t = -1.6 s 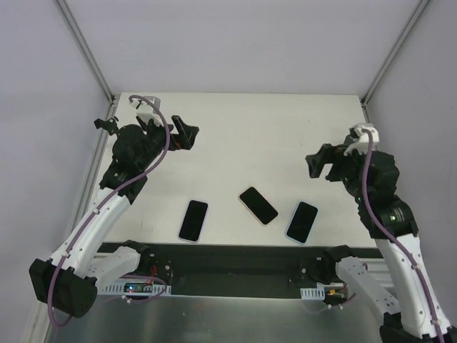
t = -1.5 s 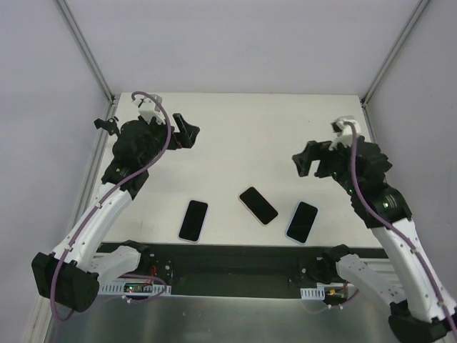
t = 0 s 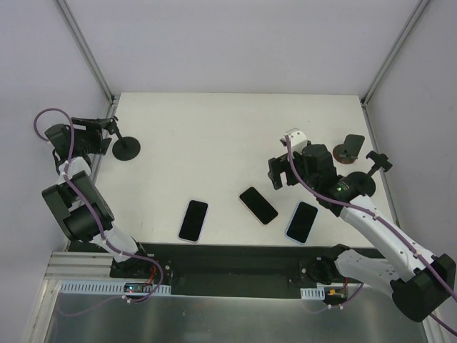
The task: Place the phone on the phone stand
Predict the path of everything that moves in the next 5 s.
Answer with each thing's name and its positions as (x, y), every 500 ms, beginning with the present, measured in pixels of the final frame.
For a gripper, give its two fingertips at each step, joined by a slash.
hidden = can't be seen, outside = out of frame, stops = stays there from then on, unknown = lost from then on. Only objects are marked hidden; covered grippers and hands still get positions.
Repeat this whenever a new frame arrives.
black clamp phone stand with round base: (121, 141) (149, 147) (178, 154) (198, 159) (197, 159) (196, 160) (196, 160) (198, 160) (211, 159) stops
robot's left gripper: (109, 137)/(107, 119) (114, 125)/(113, 118) (169, 137)/(170, 129) (195, 154)/(201, 133) (148, 144)/(166, 131) (154, 131)/(180, 130) (152, 134)/(180, 136) (156, 135)/(181, 137) (167, 137)/(181, 134) (169, 141)/(183, 135) (171, 168)/(192, 162)
robot's right gripper: (269, 173)/(292, 161) (269, 174)/(291, 163) (267, 176)/(289, 165) (255, 176)/(275, 164) (211, 164)/(230, 153) (187, 154)/(201, 145) (191, 153)/(200, 147) (196, 152)/(199, 148) (214, 149)/(216, 145) (215, 161)/(224, 144) (240, 164)/(259, 153)

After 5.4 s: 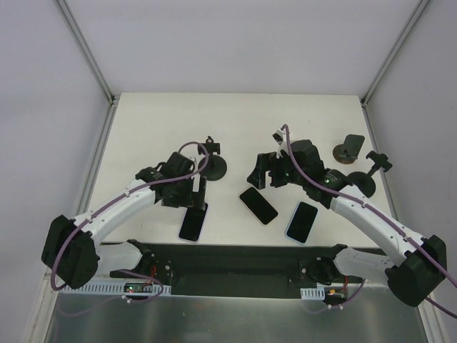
phone with lavender case: (193, 221) (193, 221) (193, 221) (194, 221) (196, 222) (199, 222) (206, 217) (212, 212) (218, 207) (219, 203) (229, 205)
robot's left gripper: (179, 204)/(204, 207) (179, 214)/(204, 220) (181, 217)/(205, 222) (184, 218)/(207, 224) (188, 219)/(204, 223) (192, 219)/(209, 222) (208, 203)/(223, 206) (211, 201)/(226, 206) (212, 199)/(226, 206) (210, 194)/(225, 202) (210, 193)/(217, 200)
robot's right gripper: (248, 179)/(268, 173) (245, 183)/(266, 178) (246, 185)/(267, 180) (249, 187)/(272, 182) (246, 187)/(269, 183) (239, 193)/(259, 190) (229, 193)/(245, 192) (223, 194)/(236, 194) (220, 192)/(222, 191) (223, 187)/(224, 187) (231, 195)/(231, 193)

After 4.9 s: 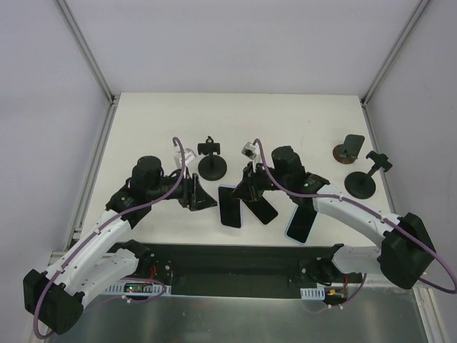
phone with lavender case: (230, 207) (225, 193) (225, 189) (226, 185) (227, 184) (229, 185) (221, 182) (206, 178) (185, 174) (180, 180) (188, 185)
robot's left gripper: (210, 195)/(217, 201) (216, 184)/(221, 192) (224, 184)/(225, 187) (227, 179)/(227, 180) (225, 172)/(226, 173) (226, 171)/(227, 175) (228, 170)/(229, 173) (223, 168)/(224, 169) (173, 155)/(175, 156) (177, 166)/(179, 167) (186, 169)/(188, 170)
robot's right gripper: (230, 194)/(231, 193) (226, 182)/(226, 180) (226, 177)/(227, 175) (227, 174)/(233, 160) (225, 192)/(229, 184) (224, 191)/(224, 190) (223, 197)/(223, 196) (219, 196)/(220, 190) (223, 160)/(241, 153) (213, 152)/(226, 148) (218, 145)/(221, 144)

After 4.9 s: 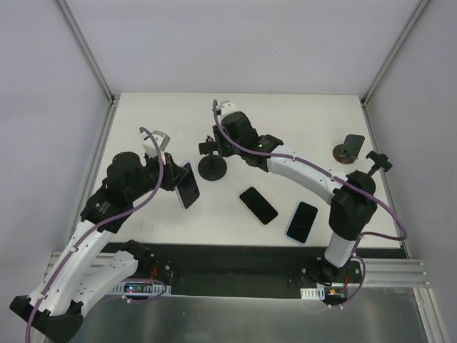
black clamp phone stand with round base: (211, 159) (209, 170) (213, 179) (213, 179) (211, 180) stops
phone with lavender case: (186, 185) (204, 184) (218, 168) (213, 169) (207, 174) (206, 179) (202, 181) (205, 180) (217, 176) (226, 173) (224, 173)
robot's left gripper: (185, 168)/(187, 169) (206, 168)/(207, 169) (222, 153)/(222, 156) (216, 154)/(217, 156) (205, 153)/(206, 156) (208, 164)/(209, 166) (207, 167)/(208, 169) (204, 168)/(205, 170) (226, 157)/(226, 159) (230, 161)/(231, 163) (228, 162)/(228, 164)
robot's right gripper: (217, 146)/(221, 144) (219, 153)/(220, 153) (221, 162)/(223, 160) (219, 165)/(225, 158) (219, 165)/(223, 158) (218, 165)/(220, 162) (216, 166)/(219, 160) (214, 164)/(215, 162) (214, 163)/(214, 162) stops

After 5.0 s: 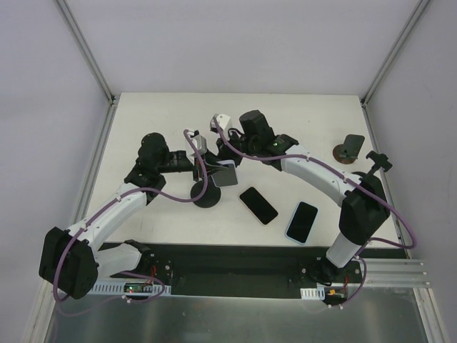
black clamp phone stand with round base: (210, 184) (210, 184) (209, 184) (203, 178) (208, 174) (210, 170) (200, 161) (196, 159) (202, 168) (206, 178) (208, 184)
phone with lavender case: (224, 173) (224, 171) (222, 170) (216, 167) (214, 162) (211, 157) (203, 149) (201, 152) (207, 167) (210, 176) (210, 179)
robot's left gripper: (228, 161)/(228, 164) (227, 157)/(227, 159) (224, 156)/(224, 158) (219, 154)/(220, 156) (203, 149)/(205, 150) (211, 149)/(213, 151) (208, 142)/(210, 143) (199, 139)/(201, 141) (210, 161)/(211, 163) (212, 167)/(213, 170) (214, 169)/(215, 171)
robot's right gripper: (216, 160)/(216, 160) (215, 160)/(215, 160) (214, 160)/(214, 160) (216, 156)/(216, 156) (220, 155)/(220, 155) (228, 159)/(228, 159) (219, 173)/(224, 171) (221, 176)/(239, 162) (225, 184)/(233, 164) (215, 182)/(220, 162) (211, 183)/(214, 169)

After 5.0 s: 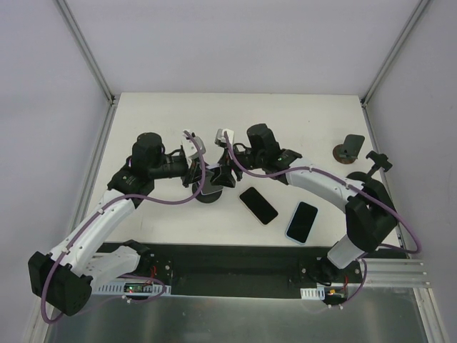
black clamp phone stand with round base: (208, 184) (208, 183) (208, 183) (211, 186) (213, 184) (208, 177) (182, 166) (176, 151) (176, 128) (179, 105) (179, 101)
phone with lavender case: (210, 179) (210, 177) (210, 174) (211, 176) (212, 175) (209, 166) (184, 152) (182, 135) (179, 111) (181, 87) (181, 84)
robot's left gripper: (214, 169)/(215, 171) (215, 166)/(216, 168) (214, 162)/(215, 164) (213, 161)/(214, 164) (213, 161)/(214, 163) (206, 153)/(208, 155) (178, 139)/(181, 140) (182, 119)/(184, 120) (176, 94)/(178, 95) (176, 73)/(178, 73) (161, 66)/(180, 67)
robot's right gripper: (211, 182)/(214, 170) (212, 179)/(214, 171) (211, 176)/(214, 170) (212, 177)/(217, 171) (213, 179)/(226, 170) (241, 184)/(257, 167) (249, 190)/(263, 174) (251, 192)/(264, 175) stops

